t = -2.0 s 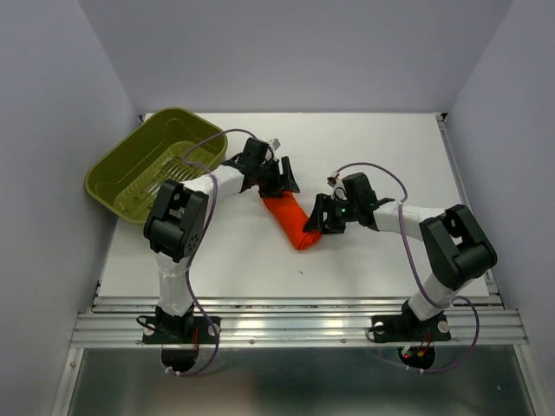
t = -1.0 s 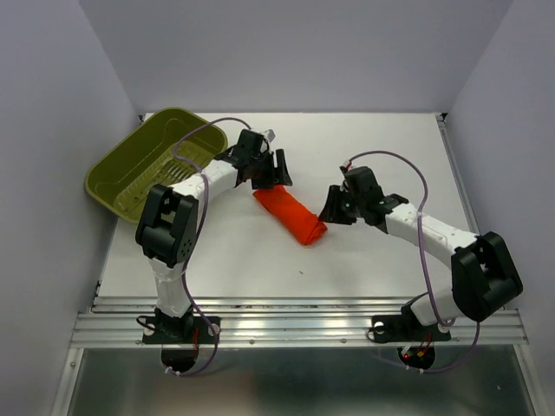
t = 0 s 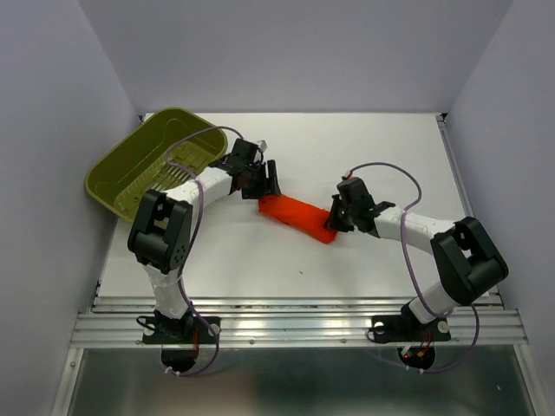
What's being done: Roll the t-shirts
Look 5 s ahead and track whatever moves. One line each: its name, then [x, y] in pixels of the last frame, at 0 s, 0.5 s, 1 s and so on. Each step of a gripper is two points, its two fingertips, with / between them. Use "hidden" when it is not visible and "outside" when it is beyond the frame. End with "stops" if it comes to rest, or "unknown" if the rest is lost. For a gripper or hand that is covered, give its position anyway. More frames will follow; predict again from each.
olive green plastic bin: [159, 168] [159, 168] [159, 168] [159, 168] [159, 168] [159, 168] [159, 168] [188, 162] [224, 161] stops
robot's left gripper: [263, 197]/[281, 194] [284, 194]/[302, 194] [282, 211]/[300, 211] [270, 189]/[289, 190] [246, 161]/[268, 160] [205, 123]/[229, 116] [211, 146]/[234, 139] [255, 143]/[277, 141] [293, 151]/[313, 153] [284, 139]/[306, 141] [274, 180]/[297, 181]
robot's right gripper: [326, 225]/[326, 225] [320, 211]/[321, 212] [317, 218]/[318, 218] [326, 202]/[331, 202] [327, 200]/[335, 200] [324, 199]/[338, 201] [321, 198]/[345, 201] [323, 204]/[348, 209] [333, 224]/[352, 235] [328, 225]/[335, 230] [339, 225]/[340, 225]

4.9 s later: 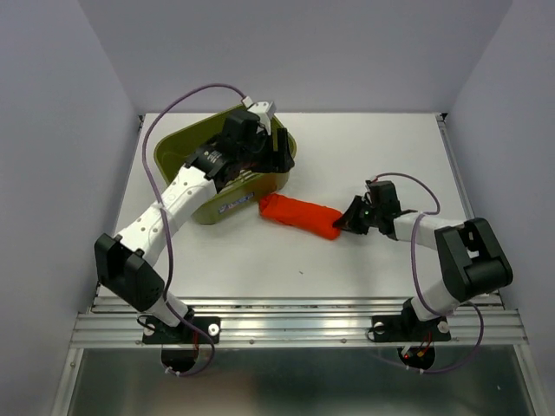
rolled red t-shirt: [301, 216] [323, 220] [323, 220] [327, 221] [332, 222] [330, 222] [330, 222] [331, 222] [332, 222] [334, 221] [337, 221]
olive green plastic bin: [225, 162] [225, 162] [226, 162] [236, 163] [250, 164] [248, 162] [248, 162] [240, 149] stops
robot's left gripper: [271, 162]/[294, 164] [279, 216]/[303, 215] [276, 218]/[300, 212] [289, 215]/[312, 211] [295, 221]/[319, 222] [282, 199]/[308, 201] [257, 214]/[282, 216] [239, 186]/[263, 186] [284, 222]/[308, 219] [286, 230]/[310, 226] [293, 224]/[315, 222]
robot's right gripper: [336, 225]/[336, 225] [355, 223]/[364, 226] [353, 208]/[375, 214] [354, 208]/[376, 214] [355, 207]/[377, 214] [354, 206]/[378, 214] [352, 207]/[376, 215] stops

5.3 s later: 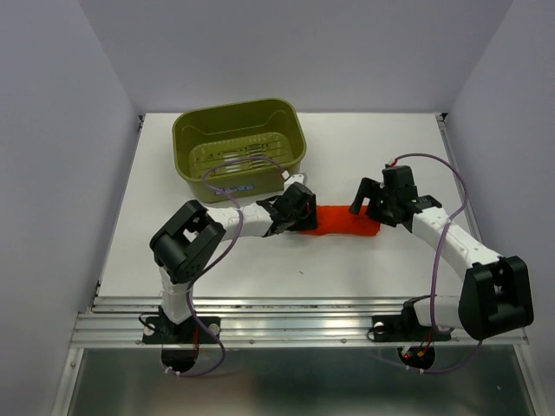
rolled red t-shirt: [338, 220] [340, 220] [342, 219] [345, 219] [345, 218] [344, 218] [344, 217] [343, 217] [343, 218] [344, 219] [327, 222]
robot's left gripper: [299, 224]/[317, 223] [285, 215]/[310, 217] [291, 217]/[315, 218] [298, 215]/[319, 216] [297, 215]/[320, 217] [305, 212]/[326, 213] [308, 213]/[329, 214] [299, 215]/[322, 214] [310, 220]/[330, 220] [319, 220]/[321, 220] [299, 222]/[301, 222]
robot's right gripper: [351, 209]/[374, 218] [351, 208]/[375, 216] [351, 208]/[375, 216] [361, 207]/[386, 216] [375, 219]/[397, 231] [370, 216]/[383, 224] [367, 216]/[380, 224] [366, 216]/[380, 224] [366, 216]/[380, 224] [364, 215]/[379, 224] [351, 223]/[367, 232]

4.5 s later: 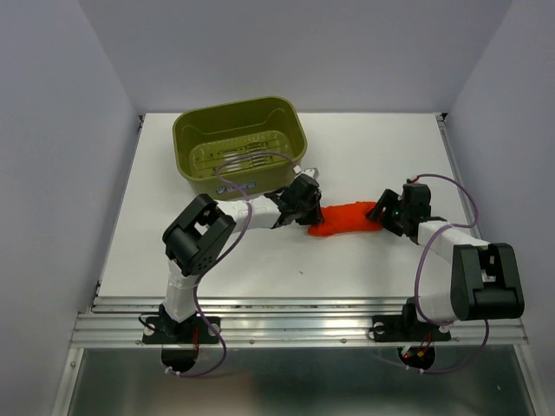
rolled red t-shirt: [345, 218] [327, 222] [325, 222] [318, 221] [319, 213] [320, 195] [297, 144] [245, 126] [246, 158] [250, 166] [254, 172]
olive green plastic bin: [240, 148] [240, 148] [240, 148] [240, 148] [240, 148] [240, 148] [240, 148] [241, 148] [243, 150] [248, 154] [251, 158]
robot's left gripper: [319, 220]/[322, 220] [299, 222]/[302, 222] [297, 222]/[299, 222] [292, 221]/[294, 221] [291, 220]/[294, 220] [294, 198]/[297, 198] [265, 141]/[268, 141] [213, 127]/[216, 127] [219, 158]/[222, 157] [223, 171]/[226, 171] [230, 179]/[233, 179]
robot's right gripper: [364, 215]/[379, 224] [352, 223]/[368, 232] [346, 217]/[360, 226] [339, 218]/[347, 223] [345, 218]/[346, 219] [350, 199]/[352, 199] [327, 137]/[329, 138] [270, 123]/[272, 123] [272, 154]/[274, 154] [278, 163]/[280, 163] [283, 169]/[286, 170]

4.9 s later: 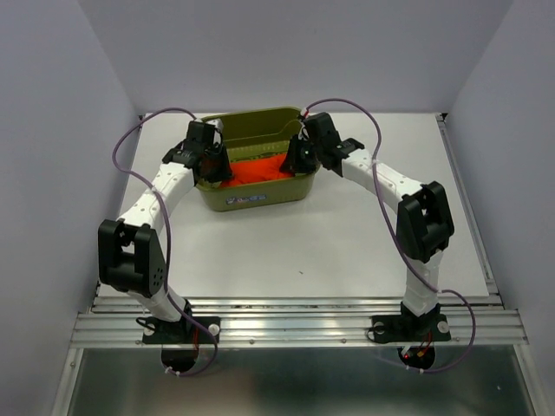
robot's left gripper: [229, 177]/[232, 177] [234, 187]/[236, 187] [233, 187]/[235, 186] [232, 183]/[234, 183] [229, 178]/[232, 178] [229, 180]/[232, 180] [230, 187]/[233, 187] [219, 189]/[236, 187] [212, 172]/[233, 170] [216, 158]/[237, 155] [228, 162]/[248, 158]
robot's right gripper: [283, 169]/[285, 170] [280, 166]/[283, 166] [280, 165]/[282, 164] [281, 162]/[284, 161] [281, 167]/[284, 166] [281, 172]/[284, 171] [282, 176]/[284, 176] [278, 176]/[290, 175] [276, 168]/[298, 165] [274, 156]/[298, 154] [261, 149]/[284, 148]

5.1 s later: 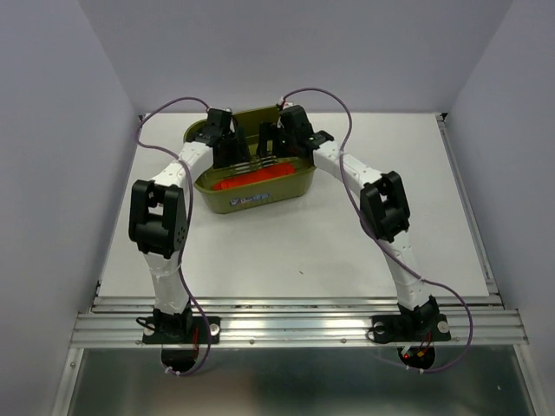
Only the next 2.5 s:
robot's left gripper: [229, 164]/[248, 160] [232, 171]/[250, 167] [231, 181]/[248, 177] [230, 168]/[248, 164] [217, 130]/[239, 126] [199, 129]/[224, 126]
robot's right gripper: [258, 152]/[280, 151] [255, 169]/[276, 169] [258, 175]/[278, 174] [258, 165]/[280, 163] [286, 119]/[315, 119] [344, 146]/[376, 150]

